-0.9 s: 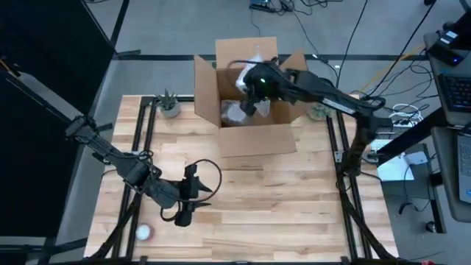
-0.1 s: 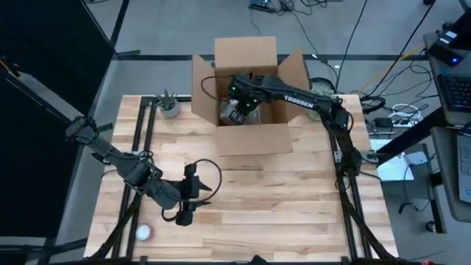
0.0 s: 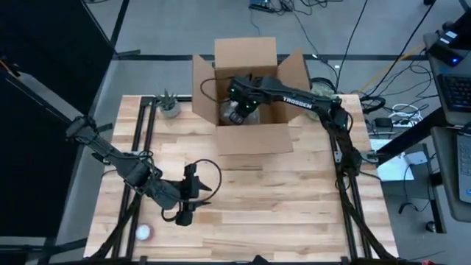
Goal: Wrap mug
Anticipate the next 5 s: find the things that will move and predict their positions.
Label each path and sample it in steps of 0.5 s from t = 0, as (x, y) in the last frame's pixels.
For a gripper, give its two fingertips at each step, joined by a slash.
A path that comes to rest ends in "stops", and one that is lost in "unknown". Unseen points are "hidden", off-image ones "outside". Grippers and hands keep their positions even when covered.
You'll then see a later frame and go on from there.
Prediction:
bubble-wrapped mug: (241, 112) (250, 111) (256, 111) stops
left gripper: (213, 191)/(211, 204) (213, 191)/(211, 203) (208, 186)/(206, 198) (194, 178)/(194, 184) (188, 175)/(188, 177) (193, 172)/(193, 173) (191, 162)/(191, 163) (188, 162)/(188, 163) (187, 158)/(187, 160) (187, 155)/(187, 156) (187, 154)/(187, 155)
right gripper: (235, 110)/(240, 99) (247, 104)/(252, 93) (261, 119)/(266, 107) (274, 155)/(277, 147) (279, 168)/(279, 166) (277, 162)/(277, 160) (281, 160)/(281, 159) (285, 160)/(285, 159) (286, 162)/(286, 161) (289, 158)/(289, 156) (294, 153)/(294, 152)

